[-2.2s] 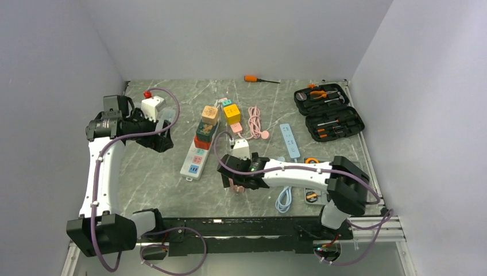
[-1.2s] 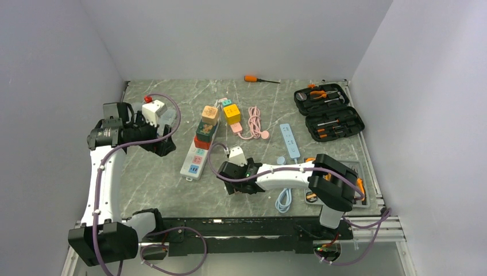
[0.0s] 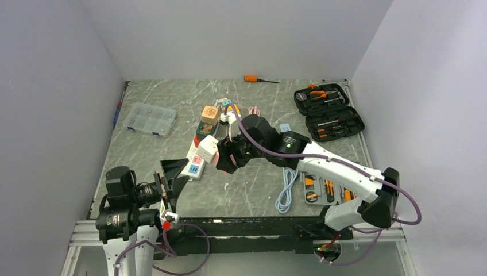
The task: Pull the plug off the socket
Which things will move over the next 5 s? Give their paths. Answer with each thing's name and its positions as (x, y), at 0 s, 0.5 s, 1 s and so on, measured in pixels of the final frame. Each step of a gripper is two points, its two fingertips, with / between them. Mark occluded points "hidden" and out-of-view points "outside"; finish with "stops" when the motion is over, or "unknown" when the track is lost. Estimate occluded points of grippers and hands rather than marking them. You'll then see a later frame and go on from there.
pink cube socket: (220, 156) (215, 161) (209, 162) (205, 167) (205, 168) (208, 170) (214, 173) (234, 175) (264, 178) (266, 173) (266, 172)
white cube plug adapter: (207, 149) (202, 154) (196, 157) (192, 165) (192, 166) (197, 169) (202, 171) hidden hidden hidden hidden
robot's left gripper: (188, 160)/(189, 176) (188, 158)/(189, 175) (189, 155)/(189, 173) (196, 153)/(192, 167) (199, 151)/(195, 162) (202, 153)/(199, 164) (209, 156)/(205, 166) (196, 149)/(190, 160) (190, 157)/(185, 170) (187, 157)/(186, 173) (203, 148)/(201, 164)
robot's right gripper: (218, 166)/(228, 156) (213, 169)/(223, 159) (207, 171)/(216, 161) (200, 178)/(209, 167) (201, 177)/(210, 166) (205, 180)/(213, 170) (213, 183)/(221, 172) (237, 198)/(246, 188) (257, 181)/(269, 177) (258, 171)/(271, 170) (258, 167)/(279, 167)

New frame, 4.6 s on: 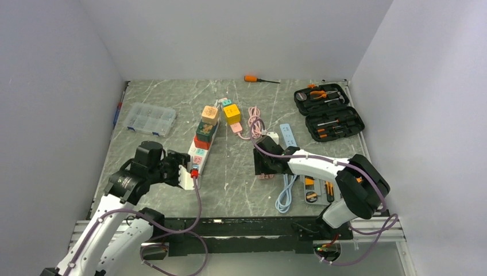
robot's left gripper: (188, 156)/(187, 172) (213, 145)/(210, 162) (237, 160)/(232, 176) (242, 178)/(239, 193) (256, 182)/(255, 196) (251, 165)/(252, 185) (227, 120)/(233, 140) (233, 122)/(237, 143) (229, 133)/(235, 154) (233, 126)/(240, 146) (223, 119)/(232, 139)
robot's right gripper: (258, 170)/(271, 169) (257, 161)/(279, 161) (265, 143)/(287, 145) (276, 145)/(298, 150) (278, 148)/(300, 153) (270, 136)/(291, 142) (256, 116)/(275, 122) (257, 118)/(277, 122) (253, 123)/(272, 124) (247, 121)/(269, 120) (280, 90)/(303, 92)

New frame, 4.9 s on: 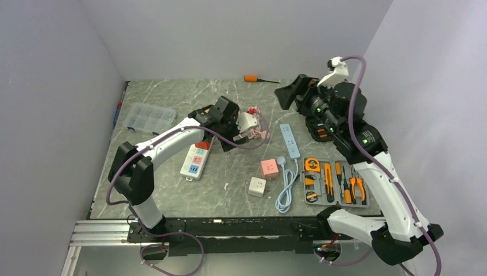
white power strip with colored cubes: (200, 148) (200, 148) (199, 148) (190, 151) (179, 161) (170, 173) stops
pink power strip with yellow cube: hidden hidden (231, 116) (229, 117) (224, 122) (219, 128) stops
robot's left gripper: (226, 125)/(233, 145) (210, 86)/(224, 102) (208, 102)/(221, 116) (202, 113)/(214, 125) (189, 126)/(200, 139) (182, 140)/(194, 157) (184, 116)/(198, 130) (189, 122)/(202, 133) stops
robot's right gripper: (276, 90)/(298, 92) (296, 100)/(318, 106) (290, 114)/(310, 120) (281, 123)/(299, 127) (246, 136)/(265, 133) (234, 130)/(251, 127) (237, 129)/(252, 127) (235, 134)/(246, 133) (234, 140)/(243, 139) (232, 141)/(238, 140) (233, 145)/(237, 145)

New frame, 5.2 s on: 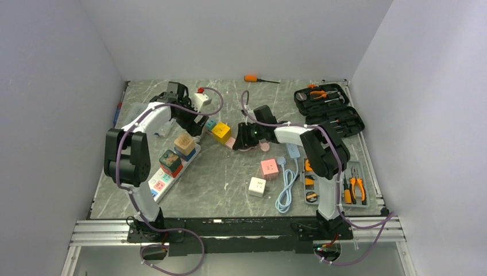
white power strip with colored cubes: (171, 172) (172, 172) (173, 171) (173, 168) (174, 167) (177, 167) (186, 170) (185, 171) (183, 174) stops
pink power strip with yellow cube: (220, 133) (221, 136) (221, 136) (222, 136) (225, 137) (227, 140) (230, 143) (230, 145) (230, 147) (231, 150) (232, 151)
small white plug: hidden hidden hidden hidden (212, 121) (217, 123) (221, 127) (221, 128) (221, 130) (221, 135) (221, 137)
coiled pink cable: (254, 137) (254, 141) (254, 141) (254, 142) (255, 144) (253, 145) (253, 144) (253, 145) (252, 148) stops
robot's left gripper: (188, 121)/(201, 134) (191, 119)/(203, 131) (197, 126)/(204, 134) (203, 130)/(203, 130) (207, 125)/(207, 125) (209, 126)/(209, 127) (215, 129)/(215, 129) (215, 132)/(215, 132) (214, 133)/(214, 134) (217, 126)/(218, 146) (216, 128)/(214, 146)
robot's right gripper: (233, 148)/(237, 147) (234, 139)/(234, 139) (236, 140)/(236, 140) (244, 137)/(245, 137) (239, 140)/(244, 140) (242, 129)/(248, 129) (227, 111)/(233, 109) (215, 119)/(221, 117) (216, 121)/(218, 120) (219, 124)/(222, 123) (217, 127)/(219, 125)

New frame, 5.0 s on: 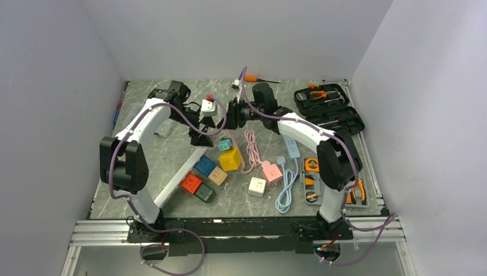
robot's left gripper: (216, 128)/(214, 145) (217, 138)/(216, 148) (217, 142)/(216, 142) (216, 142)/(216, 142) (216, 142)/(216, 143) (216, 142)/(216, 143) (216, 141)/(216, 142) (214, 142)/(214, 143) (214, 144)/(214, 145) (214, 143)/(214, 144) (220, 152)/(220, 153)
robot's right gripper: (217, 126)/(220, 124) (215, 128)/(217, 126) (215, 127)/(218, 125) (214, 129)/(219, 125) (213, 130)/(218, 126) (213, 128)/(216, 126) (213, 128)/(216, 125) (212, 128)/(215, 125) (212, 130)/(215, 127) (214, 128)/(217, 125) (230, 121)/(234, 119)

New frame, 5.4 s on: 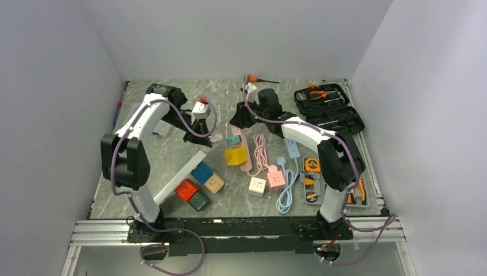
white power strip with colored cubes: (181, 181) (175, 173) stops
pink power strip with yellow cube: (240, 150) (240, 149) (238, 149) (236, 149) (235, 149) (234, 148) (232, 148) (230, 146) (230, 141) (229, 135) (228, 130)
small white plug: (217, 138) (204, 133) (205, 136) (206, 138) (206, 138) (206, 138) hidden hidden hidden hidden hidden
robot's left gripper: (213, 144)/(213, 145) (199, 138)/(199, 140) (192, 130)/(198, 144) (192, 127)/(199, 141) (192, 128)/(200, 140) (192, 130)/(200, 142) (192, 131)/(202, 141) (212, 148)/(220, 161) (213, 141)/(223, 155) (193, 115)/(207, 130) (209, 142)/(217, 162)
robot's right gripper: (231, 122)/(234, 120) (232, 121)/(236, 119) (228, 122)/(232, 121) (224, 127)/(237, 125) (233, 132)/(251, 128) (237, 158)/(252, 154) (234, 164)/(244, 162) (236, 159)/(241, 158) (238, 155)/(243, 154) (237, 150)/(241, 149) (236, 149)/(240, 147)

